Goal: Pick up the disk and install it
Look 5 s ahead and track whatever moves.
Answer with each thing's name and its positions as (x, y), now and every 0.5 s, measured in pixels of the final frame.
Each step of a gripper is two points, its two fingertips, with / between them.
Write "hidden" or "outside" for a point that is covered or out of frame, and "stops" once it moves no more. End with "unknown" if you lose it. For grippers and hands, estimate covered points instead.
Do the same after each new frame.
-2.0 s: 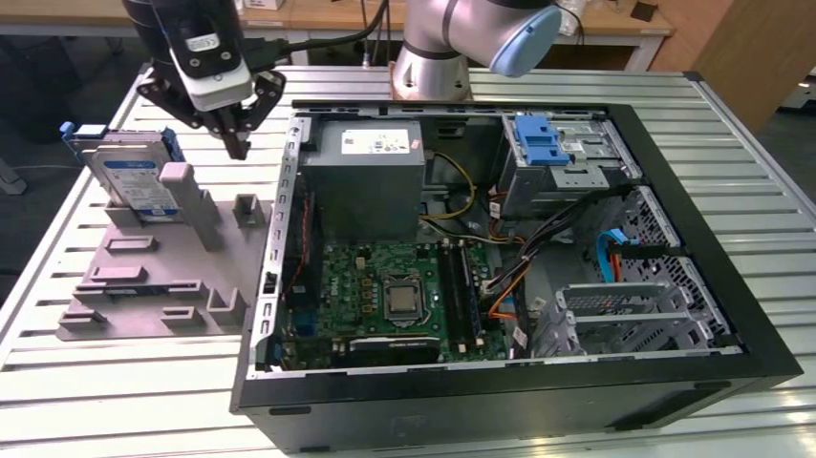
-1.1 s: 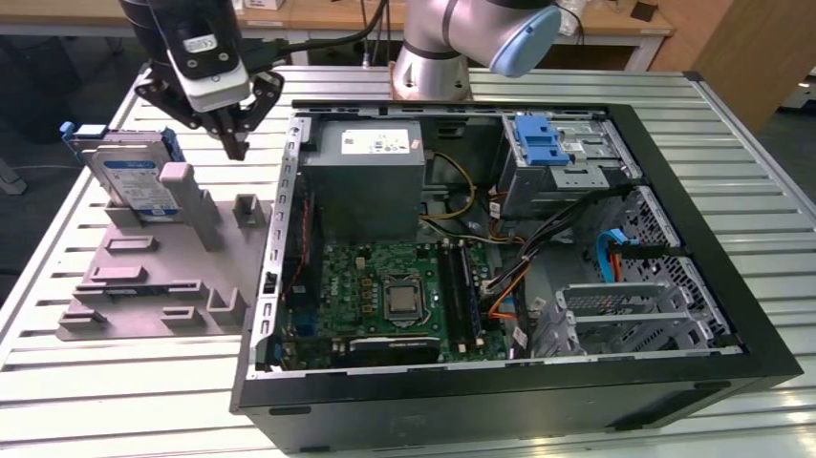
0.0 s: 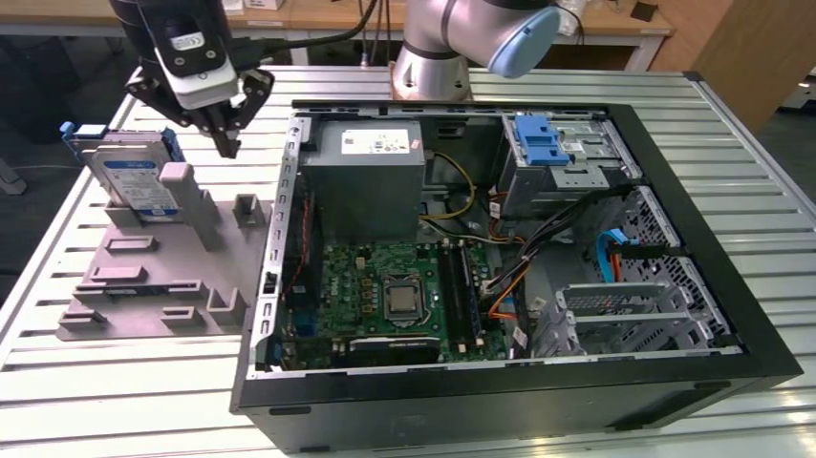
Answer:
gripper: (232, 154)/(231, 154) (220, 150)/(220, 150) (208, 148)/(207, 148) (202, 146)/(202, 146) (200, 144)/(200, 144) (187, 143)/(186, 143) (166, 141)/(166, 141) (152, 137)/(151, 137) stops

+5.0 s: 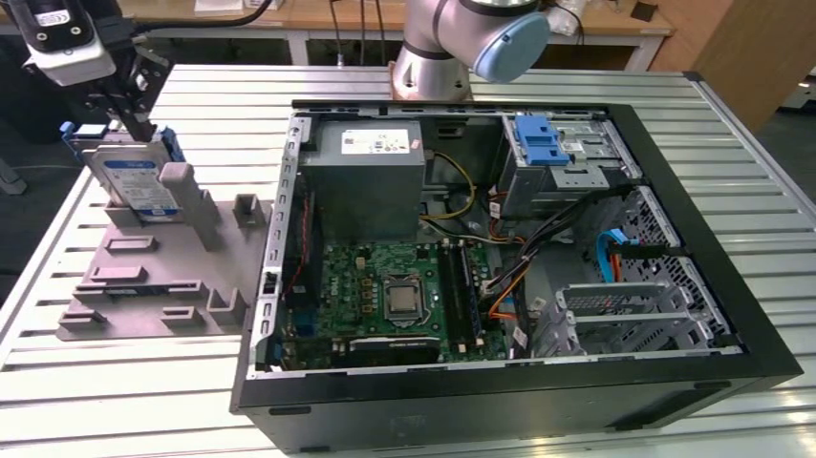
gripper: (146, 137)/(146, 137) (142, 137)/(141, 137) (136, 136)/(136, 136) (130, 134)/(130, 134) (120, 128)/(119, 128) (104, 123)/(103, 123) (91, 123)/(90, 123) stops

